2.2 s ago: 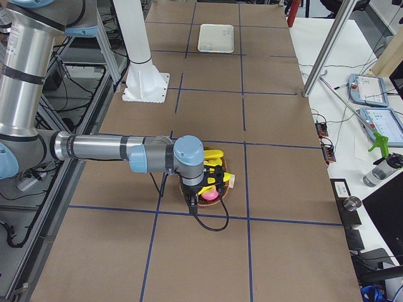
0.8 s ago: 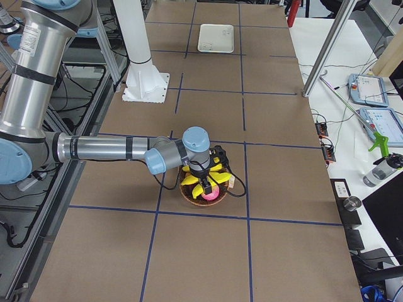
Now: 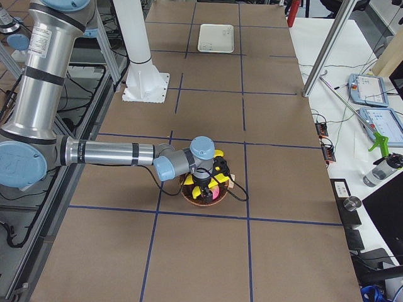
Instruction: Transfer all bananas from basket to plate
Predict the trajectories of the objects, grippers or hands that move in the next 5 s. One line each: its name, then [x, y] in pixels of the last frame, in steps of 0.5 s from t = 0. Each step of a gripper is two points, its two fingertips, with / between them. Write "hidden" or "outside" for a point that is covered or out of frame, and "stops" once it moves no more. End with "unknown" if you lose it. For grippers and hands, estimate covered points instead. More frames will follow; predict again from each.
yellow banana: [211, 182] [211, 182] [212, 183] [214, 183] [219, 175] [227, 154] [228, 127] [229, 99] [229, 76] [227, 69] [225, 62]
robot's left gripper: outside/[211, 1] outside/[211, 1] outside/[211, 1] outside/[211, 1] outside/[212, 1] outside outside/[224, 2] [230, 10]/[227, 14] [230, 29]/[228, 30] [226, 40]/[223, 40] [227, 45]/[225, 44]
robot's right gripper: [198, 184]/[206, 199] [198, 185]/[206, 199] [201, 188]/[205, 197] [202, 188]/[206, 194] [209, 181]/[212, 188] [215, 156]/[217, 163] [220, 126]/[221, 132] [221, 100]/[221, 106] [217, 80]/[217, 85] [215, 69]/[215, 74] [212, 62]/[212, 68]

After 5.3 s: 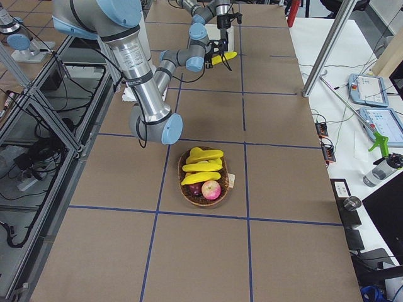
yellow banana: [224, 58] [223, 57] [222, 57] [222, 57] [223, 56] [227, 52] [227, 43] [222, 29] stops
robot's left gripper: [227, 51]/[225, 50] [224, 57]/[223, 55] [223, 60]/[222, 59] [223, 61]/[222, 60] [223, 61]/[222, 61] [224, 59]/[225, 59] [228, 43]/[229, 44] [223, 29]/[224, 31] [222, 23]/[225, 25] [222, 24]/[225, 26] [222, 18]/[229, 20]
robot's right gripper: [211, 61]/[211, 67] [211, 59]/[211, 65] [211, 58]/[210, 64] [210, 57]/[210, 66] [209, 50]/[209, 65] [210, 50]/[210, 65] [216, 66]/[214, 82] [215, 82]/[213, 95] [213, 96]/[213, 110] [212, 105]/[213, 118] [209, 114]/[211, 128]

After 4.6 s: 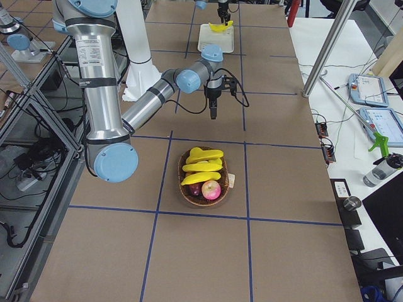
yellow banana: [205, 155] [205, 155] [205, 155] [205, 155] [205, 155] [205, 155] [204, 154] [204, 149] [205, 139] [213, 120] [216, 101]
robot's left gripper: [221, 23]/[225, 26] [223, 17]/[229, 19] [225, 14]/[231, 15] [225, 14]/[230, 15] [225, 14]/[230, 15] [225, 14]/[230, 15] [225, 14]/[230, 16] [225, 14]/[230, 16] [225, 14]/[231, 16] [231, 17]/[235, 18] [231, 27]/[235, 26]
robot's right gripper: [212, 106]/[213, 119] [207, 118]/[209, 132] [201, 132]/[203, 147] [197, 141]/[199, 153] [195, 146]/[198, 157] [195, 151]/[198, 161] [195, 154]/[197, 163] [195, 153]/[197, 160] [198, 139]/[199, 146] [205, 120]/[206, 126] [211, 95]/[212, 101]

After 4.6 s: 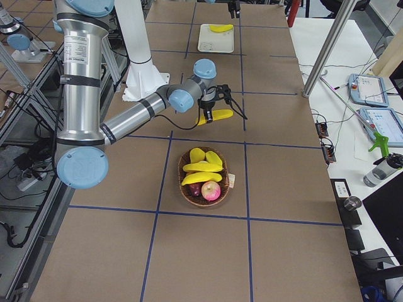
yellow banana: [215, 116] [216, 97] [217, 78] [217, 66] [216, 60] [215, 56] [215, 56] [216, 56] [218, 56] [219, 51] [219, 40]
robot's left gripper: [232, 19]/[237, 19] [231, 29]/[235, 27] [227, 36]/[233, 33] [223, 46]/[230, 42] [218, 55]/[224, 51] [216, 59]/[222, 56] [216, 60]/[221, 58] [218, 60]/[220, 58] [219, 60]/[221, 58] [225, 57]/[227, 57] [222, 42]/[225, 43]
robot's right gripper: [206, 115]/[208, 122] [211, 91]/[211, 98] [209, 74]/[209, 81] [207, 63]/[207, 69] [206, 56]/[206, 63] [206, 54]/[205, 61] [205, 54]/[205, 60] [205, 51]/[205, 62] [204, 46]/[204, 61] [207, 54]/[206, 69] [212, 71]/[211, 86]

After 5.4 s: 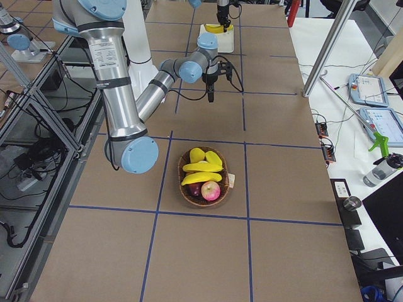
robot's left gripper: [223, 28]/[225, 30] [225, 24]/[227, 26] [225, 28]/[227, 29] [224, 29]/[227, 32] [226, 20]/[232, 24] [226, 24]/[231, 26] [225, 26]/[230, 29] stops
robot's right gripper: [210, 91]/[212, 104] [210, 110]/[214, 124] [209, 115]/[214, 129] [209, 114]/[214, 129] [207, 116]/[212, 131] [200, 122]/[204, 136] [200, 132]/[201, 148] [198, 143]/[197, 159] [193, 155]/[191, 169] [191, 161]/[189, 173] [191, 165]/[190, 173]

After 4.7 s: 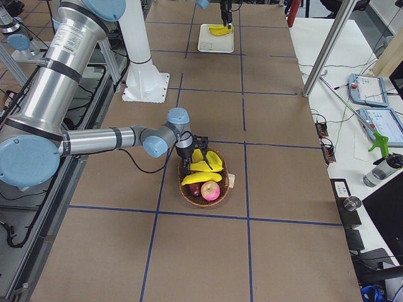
yellow banana: [203, 167] [204, 166] [205, 164] [205, 158] [206, 146] [214, 130] [218, 111] [221, 90] [223, 72] [222, 66] [221, 60]
robot's left gripper: [225, 27]/[229, 29] [225, 27]/[229, 29] [224, 28]/[228, 30] [224, 29]/[228, 31] [224, 29]/[227, 31] [224, 30]/[227, 32] [229, 34]/[231, 35] [230, 39]/[231, 39] [229, 49]/[229, 48] [226, 55]/[227, 55] [225, 59]/[226, 58]
robot's right gripper: [191, 162]/[189, 174] [191, 165]/[190, 173] [191, 165]/[191, 171] [192, 163]/[192, 169] [192, 149]/[191, 155] [202, 128]/[202, 133] [212, 105]/[212, 110] [212, 85]/[212, 90] [213, 68]/[212, 74] [213, 62]/[212, 68] [210, 58]/[209, 64]

